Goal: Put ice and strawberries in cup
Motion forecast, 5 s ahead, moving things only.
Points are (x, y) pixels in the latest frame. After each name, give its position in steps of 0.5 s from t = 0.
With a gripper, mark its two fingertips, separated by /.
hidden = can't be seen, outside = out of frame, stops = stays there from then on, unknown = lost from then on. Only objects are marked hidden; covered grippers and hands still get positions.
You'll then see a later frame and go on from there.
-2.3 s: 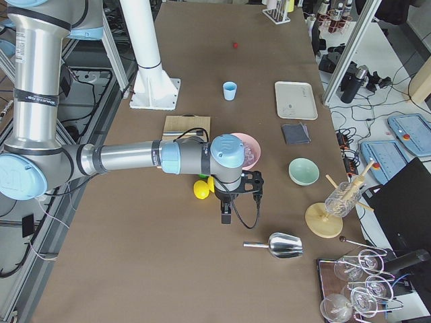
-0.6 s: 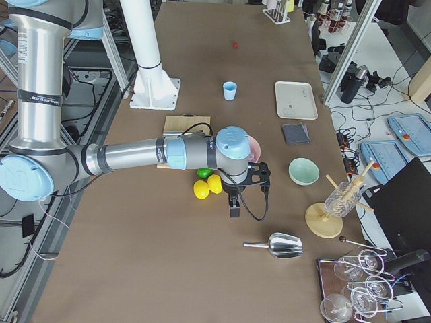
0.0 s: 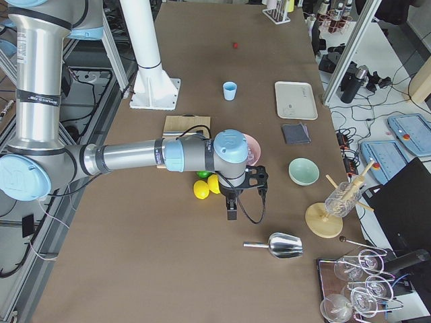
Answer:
robot's right gripper: (231, 192)/(232, 216) (231, 192)/(232, 215) (232, 191)/(233, 215) (232, 189)/(233, 213) (232, 188)/(233, 212) (233, 188)/(234, 212) (234, 187)/(235, 210) (248, 168)/(252, 190) (257, 137)/(260, 155) (248, 131)/(249, 148) (242, 139)/(242, 155)

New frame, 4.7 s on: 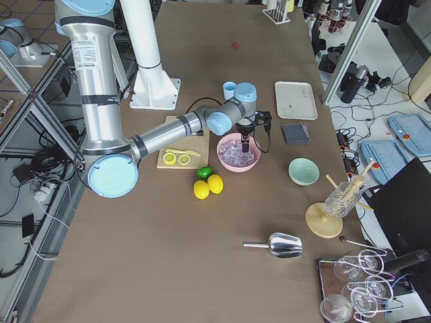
robot's right gripper: (245, 135)/(245, 151) (241, 141)/(242, 157) (241, 145)/(241, 160) (241, 148)/(242, 162) (241, 152)/(241, 164) (240, 153)/(241, 163) (240, 152)/(241, 160) (242, 153)/(242, 158) (244, 153)/(244, 153) (244, 153)/(244, 160) (242, 151)/(243, 161)

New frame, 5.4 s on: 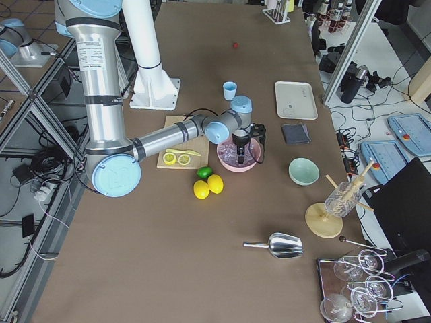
robot's right gripper: (240, 152)/(241, 162) (238, 153)/(239, 163) (238, 152)/(238, 160) (239, 149)/(239, 156) (241, 142)/(242, 150) (247, 127)/(248, 135) (247, 102)/(247, 109) (238, 85)/(238, 92) (230, 79)/(230, 85) stops

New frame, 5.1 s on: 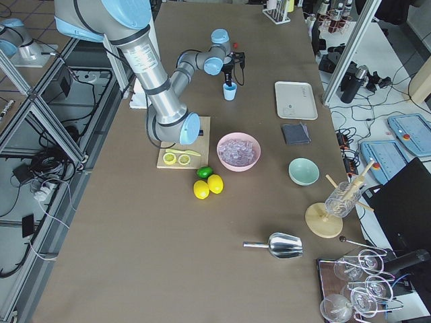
robot's right gripper: (230, 79)/(230, 86) (230, 76)/(230, 87) (233, 73)/(231, 85) (237, 87)/(236, 100) (242, 104)/(243, 117) (243, 122)/(248, 135) (242, 132)/(250, 144) (242, 136)/(249, 149) (239, 138)/(246, 150) (236, 140)/(244, 153) (236, 142)/(243, 154)

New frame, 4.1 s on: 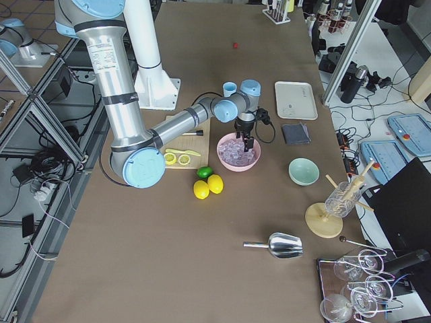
clear ice cube: (238, 150) (238, 150) (238, 150) (239, 149) (241, 144) (244, 138) (244, 129) (238, 113) (231, 98) (226, 85) hidden
robot's right gripper: (238, 138)/(245, 151) (236, 141)/(243, 153) (236, 143)/(242, 154) (237, 148)/(239, 152) (238, 147)/(240, 150) (243, 139)/(245, 142) (248, 124)/(250, 128) (246, 96)/(246, 99) (231, 83)/(232, 86) (226, 82)/(227, 85) (227, 83)/(228, 86)

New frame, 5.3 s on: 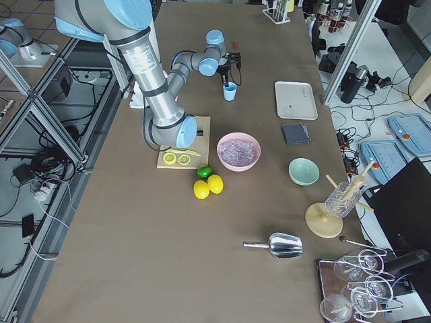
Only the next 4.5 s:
robot's left gripper: (271, 4)/(270, 11) (271, 4)/(270, 11) (267, 3)/(266, 10) (252, 10)/(252, 15) (243, 23)/(243, 29) (238, 33)/(239, 39) (236, 38)/(236, 45) (235, 39)/(235, 46) (235, 42)/(235, 47) (235, 43)/(235, 46)
robot's right gripper: (227, 83)/(227, 86) (227, 77)/(227, 87) (232, 70)/(232, 83) (242, 79)/(242, 93) (248, 93)/(248, 107) stops

